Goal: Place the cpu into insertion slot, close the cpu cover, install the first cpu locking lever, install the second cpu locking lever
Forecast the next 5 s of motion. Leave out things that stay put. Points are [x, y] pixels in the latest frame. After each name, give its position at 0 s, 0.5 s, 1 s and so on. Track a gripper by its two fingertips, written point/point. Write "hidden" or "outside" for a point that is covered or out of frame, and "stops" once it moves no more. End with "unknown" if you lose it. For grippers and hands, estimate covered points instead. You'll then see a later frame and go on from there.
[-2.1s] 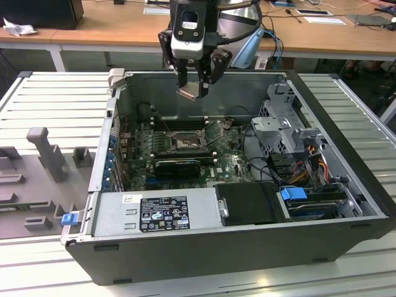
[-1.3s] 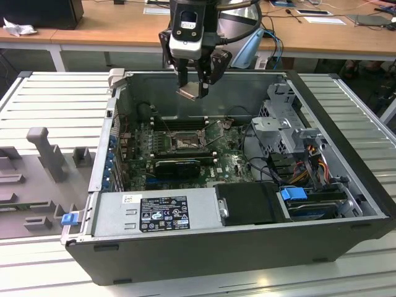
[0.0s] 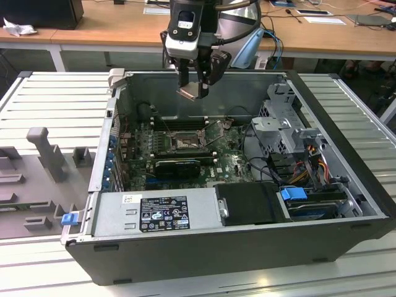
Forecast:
silver CPU chip: [193, 90] [193, 91] [194, 91] [194, 92] [195, 92] [195, 93] [196, 93] [196, 94] [196, 96] stops
gripper: [202, 97]/[186, 88] [202, 97]/[186, 88] [201, 98]/[187, 88] [201, 99]/[188, 88] [201, 100]/[189, 88] [201, 100]/[190, 89] [200, 101]/[192, 89] [199, 103]/[194, 90] [199, 104]/[194, 91] stops

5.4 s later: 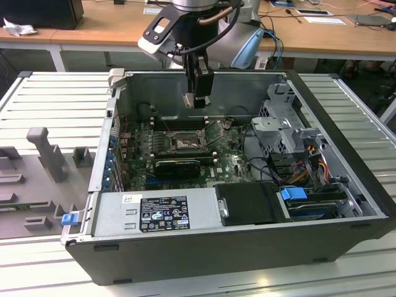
silver CPU chip: [196, 99] [196, 100] [196, 102] [196, 103] [196, 104] [196, 105] [196, 107] [195, 110] [195, 113] [195, 116] [195, 119]
gripper: [199, 108]/[194, 95] [199, 109]/[194, 96] [199, 110]/[194, 97] [198, 111]/[194, 98] [198, 112]/[194, 99] [198, 114]/[193, 101] [198, 115]/[193, 102] [198, 117]/[193, 104] [196, 122]/[193, 109] [196, 126]/[194, 112] [195, 128]/[193, 115]

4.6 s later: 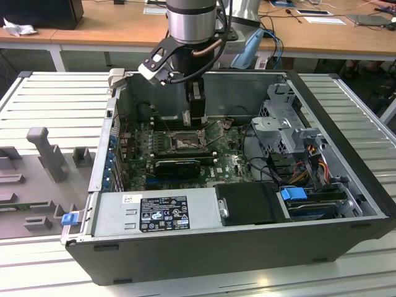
silver CPU chip: [195, 117] [194, 120] [194, 122] [193, 124] [192, 128] [191, 132] [190, 134] [189, 135] [188, 137] stops
gripper: [196, 126]/[194, 113] [195, 128]/[193, 115] [194, 130]/[192, 117] [193, 134]/[192, 121] [193, 137]/[191, 124] [191, 140]/[189, 127] [189, 142]/[187, 130] [187, 143]/[186, 131] [187, 147]/[186, 134] stops

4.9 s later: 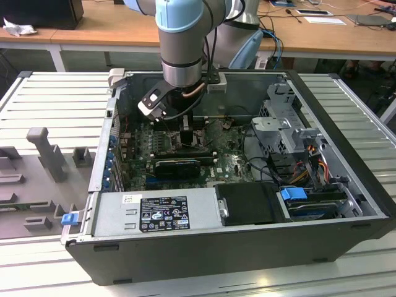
gripper: [187, 148]/[186, 136] [187, 148]/[186, 136] [187, 149]/[186, 135] [187, 148]/[186, 133] [187, 145]/[186, 136] [187, 140]/[187, 139] [187, 138]/[187, 138] [187, 137]/[187, 137] [190, 138]/[190, 137] [190, 136]/[190, 136] [191, 133]/[191, 133]

